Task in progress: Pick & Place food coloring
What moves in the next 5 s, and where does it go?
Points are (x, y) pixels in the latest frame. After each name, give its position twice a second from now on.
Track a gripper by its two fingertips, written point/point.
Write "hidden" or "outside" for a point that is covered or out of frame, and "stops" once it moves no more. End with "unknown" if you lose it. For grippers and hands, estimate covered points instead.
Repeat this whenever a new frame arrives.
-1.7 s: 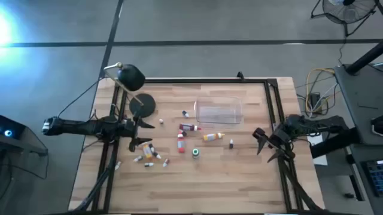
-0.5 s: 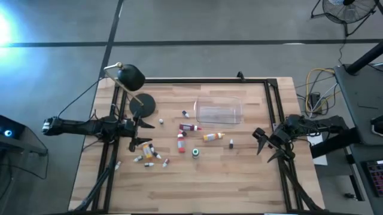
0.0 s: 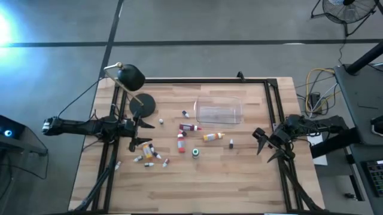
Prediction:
robot's right gripper: (267, 162)/(258, 155) (267, 162)/(258, 155) (242, 151)/(239, 146) (229, 138)/(232, 136) (224, 155)/(227, 148) (203, 153)/(203, 144) (206, 153)/(204, 144) (209, 152)/(207, 144) (212, 151)/(211, 142) (201, 156)/(199, 147) (196, 157)/(194, 148)

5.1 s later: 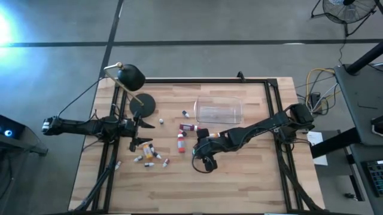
green food coloring bottle: (195, 153) (195, 153) (195, 153) hidden (227, 110) (232, 116) (233, 118) stops
robot's right gripper: (196, 157)/(194, 148) (195, 158)/(193, 149) (196, 156)/(194, 149) (197, 150)/(196, 146) (223, 114)/(225, 111) (233, 116)/(236, 114) (235, 120)/(238, 117) (234, 120)/(238, 117) (231, 117)/(236, 112) (222, 143)/(222, 136) (218, 143)/(218, 136)

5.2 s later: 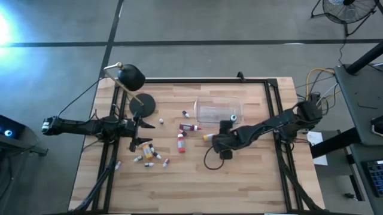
yellow food coloring bottle: (213, 137) (213, 139) (213, 140) (213, 139) (212, 140) (212, 141) (215, 143) (234, 147) (255, 157) (261, 167) (262, 170)
robot's right gripper: (218, 142)/(218, 135) (218, 143)/(218, 136) (219, 144)/(219, 137) (220, 148)/(220, 141) (218, 145)/(219, 138) (217, 147)/(218, 141) (219, 144)/(219, 140) (251, 154)/(252, 151) (265, 166)/(268, 163) (266, 175)/(269, 172) (261, 172)/(266, 167)

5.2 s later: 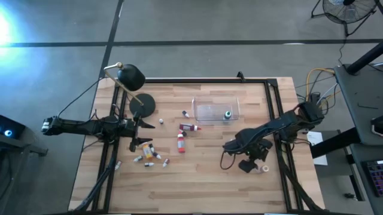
yellow food coloring bottle: (262, 170) (262, 169) hidden hidden hidden hidden (244, 127) hidden hidden hidden hidden
robot's right gripper: (257, 169)/(263, 162) (249, 161)/(250, 151) (264, 169)/(265, 159) (266, 173)/(265, 163) (267, 173)/(266, 166) (265, 172)/(265, 167) (245, 129)/(248, 126) (234, 101)/(237, 99) (227, 107)/(229, 104) (226, 108)/(230, 103) (218, 109)/(221, 102)

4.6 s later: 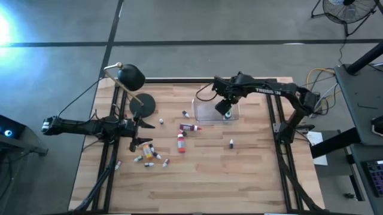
robot's left gripper: (155, 129)/(154, 139) (155, 129)/(154, 139) (155, 129)/(154, 139) (155, 129)/(154, 139) (153, 124)/(149, 125) (145, 104)/(141, 103) (147, 104)/(142, 102) (149, 125)/(156, 125) (144, 139)/(153, 138) (142, 145)/(151, 141) (142, 146)/(149, 142)
robot's right gripper: (226, 105)/(231, 101) (213, 114)/(214, 105) (200, 132)/(199, 123) (197, 132)/(198, 123) (202, 132)/(203, 124) (202, 130)/(203, 121) (202, 130)/(203, 121) (205, 130)/(207, 121) (206, 126)/(208, 117) (197, 117)/(201, 108) (199, 115)/(203, 107)

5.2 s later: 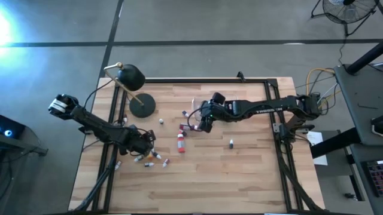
orange-yellow food coloring bottle: (147, 149) hidden hidden (165, 116) (172, 116) (178, 115) (182, 114) (186, 109) (192, 102) (199, 98) (205, 100)
small dark blue bottle: (151, 148) (155, 147) (160, 146) (172, 142) stops
robot's left gripper: (142, 145)/(149, 141) (144, 144)/(147, 143) (154, 134)/(157, 134) (165, 111)/(168, 113) (172, 106)/(174, 109) (178, 105)/(179, 109) (181, 105)/(182, 109) (181, 102)/(184, 107) (168, 112)/(171, 117) (166, 127)/(170, 131) (163, 121)/(168, 124)
robot's right gripper: (201, 115)/(204, 107) (201, 112)/(205, 105) (198, 117)/(202, 109) (191, 118)/(192, 112) (186, 116)/(186, 108) (181, 118)/(180, 107) (181, 116)/(181, 107) (180, 113)/(180, 108) (193, 103)/(194, 99) (195, 96)/(198, 93) (199, 102)/(202, 99)

